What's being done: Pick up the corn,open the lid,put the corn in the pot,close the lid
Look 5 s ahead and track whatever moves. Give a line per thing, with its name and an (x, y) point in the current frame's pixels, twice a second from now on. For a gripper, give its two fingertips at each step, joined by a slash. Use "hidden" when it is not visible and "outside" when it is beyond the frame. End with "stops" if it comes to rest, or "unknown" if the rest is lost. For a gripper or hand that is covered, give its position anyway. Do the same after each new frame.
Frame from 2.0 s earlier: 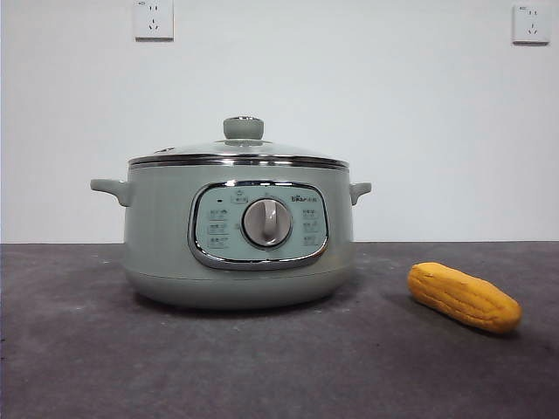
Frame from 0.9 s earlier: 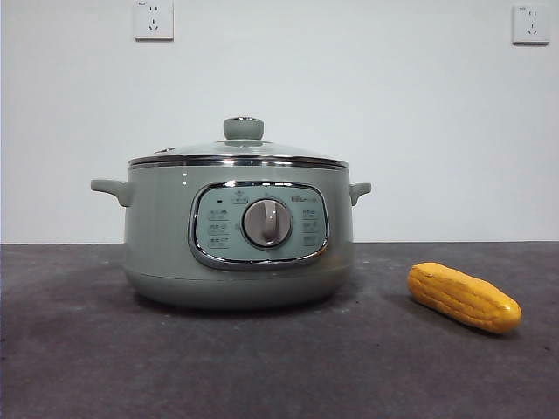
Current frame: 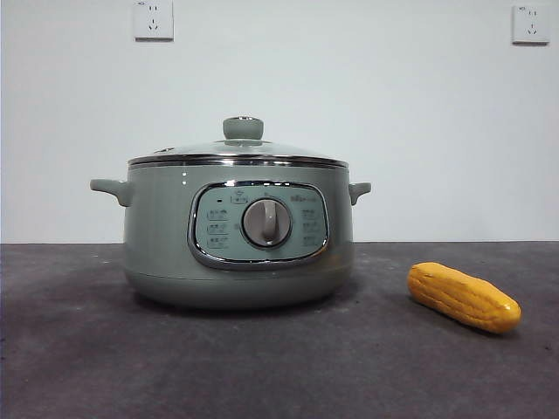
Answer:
yellow corn cob: (464, 298) (464, 298) (464, 298) (463, 298) (467, 252) (500, 66) (531, 10) (537, 3) (537, 3) (482, 5) (322, 52)
glass pot lid with knob: (239, 150) (239, 150) (239, 150) (239, 150) (239, 150) (239, 150) (239, 150) (239, 150) (238, 147) (221, 50) hidden
left gripper: outside outside outside outside outside (169, 48)/(226, 11) (208, 119)/(263, 100) (225, 138)/(264, 133) (223, 137)/(261, 133) (201, 24)/(242, 17) outside
right gripper: outside (454, 223)/(545, 250) (456, 281)/(529, 290) (445, 294)/(510, 299) (468, 255)/(505, 251) (504, 68)/(542, 66) outside outside outside outside (321, 54)/(346, 65)

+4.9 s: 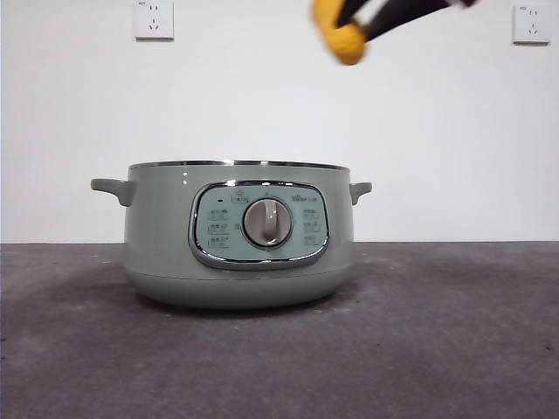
yellow corn cob: (338, 26) (258, 152) hidden hidden hidden hidden hidden hidden hidden hidden hidden
glass pot lid with knob: hidden hidden hidden hidden (148, 2) (193, 60) (230, 126) (237, 146) (238, 147) (244, 150) (244, 150)
left gripper: outside outside outside outside outside (206, 71)/(247, 68) (215, 106)/(255, 103) (223, 133)/(261, 130) (224, 135)/(262, 132) (230, 139)/(267, 136) (228, 140)/(267, 134)
right gripper: (337, 26)/(363, 39) (256, 162)/(278, 167) (238, 214)/(265, 218) (230, 104)/(288, 116) outside outside outside outside outside outside outside

